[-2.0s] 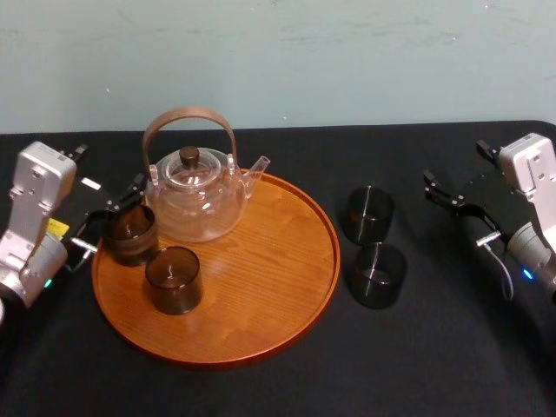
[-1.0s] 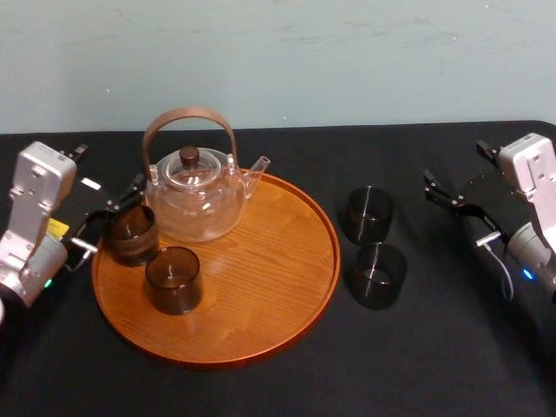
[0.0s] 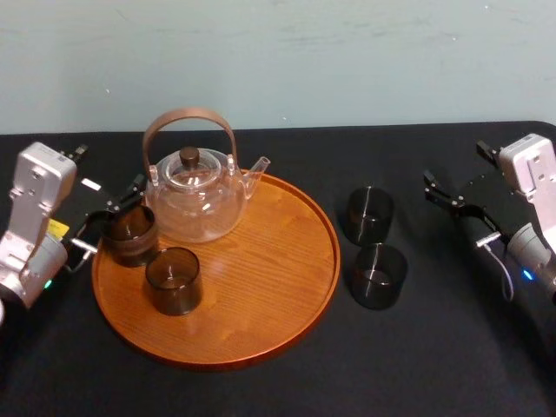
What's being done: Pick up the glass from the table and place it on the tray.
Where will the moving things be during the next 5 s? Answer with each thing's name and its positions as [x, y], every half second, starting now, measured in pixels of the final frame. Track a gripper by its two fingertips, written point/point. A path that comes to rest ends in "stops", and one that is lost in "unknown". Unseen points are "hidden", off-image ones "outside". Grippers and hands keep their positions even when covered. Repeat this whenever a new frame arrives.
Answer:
smoky glass cup: [379, 276] [379, 276] [379, 276] [379, 276] [379, 276] [379, 276] [379, 276] [378, 273] [374, 267] [372, 265] [374, 261]
robot's right gripper: [428, 168]/[478, 143] [428, 168]/[478, 143] [419, 199]/[467, 168] [406, 272]/[449, 236] [393, 293]/[433, 256] [380, 290]/[418, 256] [367, 289]/[403, 256] [357, 281]/[392, 249] [344, 279]/[377, 249] [346, 277]/[377, 249] [348, 274]/[379, 247]

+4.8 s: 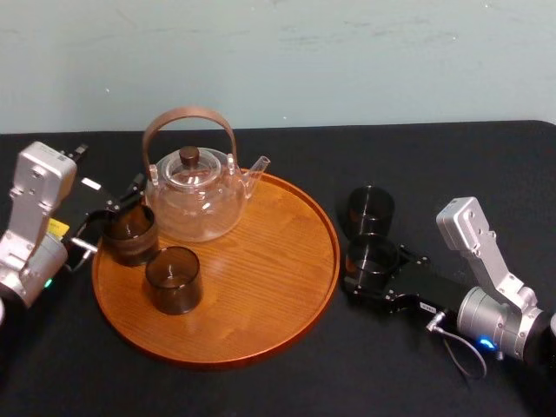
smoky glass cup: [372, 265] [376, 256] [346, 264] [300, 267] [281, 276] [266, 284] [263, 286] stops
robot's right gripper: [346, 276]/[377, 249] [350, 266]/[382, 238] [320, 279]/[350, 244] [274, 283]/[303, 246] [249, 291]/[278, 253] [243, 300]/[271, 262] [242, 301]/[270, 263] [241, 302]/[272, 261] [249, 279]/[281, 234] [289, 266]/[325, 222] [364, 247]/[405, 214]

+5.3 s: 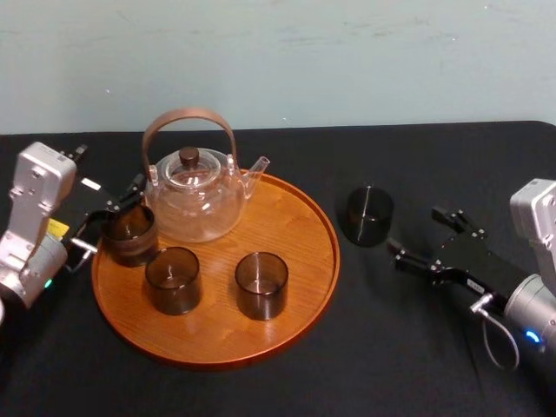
robot's right gripper: [391, 236]/[433, 209] [386, 220]/[428, 199] [359, 222]/[398, 198] [350, 218]/[389, 193] [350, 217]/[388, 193] [346, 215]/[384, 192] [340, 217]/[378, 194] [340, 217]/[378, 194] [342, 215]/[376, 195] stops

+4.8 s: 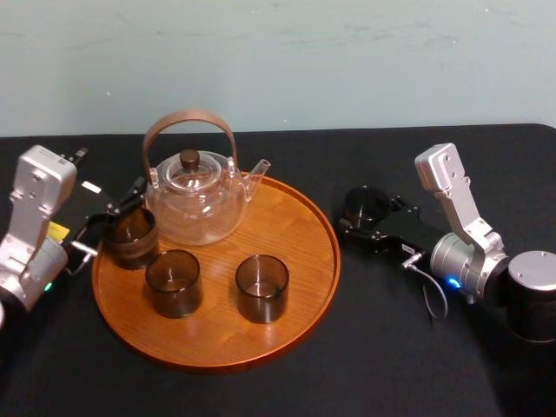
smoky glass cup: [366, 215] [369, 208] [355, 190] [330, 201] [305, 212] [289, 219] stops
robot's right gripper: [342, 215]/[376, 195] [345, 207]/[379, 187] [332, 190]/[367, 168] [288, 203]/[320, 178] [269, 220]/[300, 194] [264, 229]/[295, 202] [264, 232]/[297, 204] [265, 217]/[300, 186] [279, 201]/[316, 170] [345, 183]/[386, 159] [393, 187]/[436, 169]

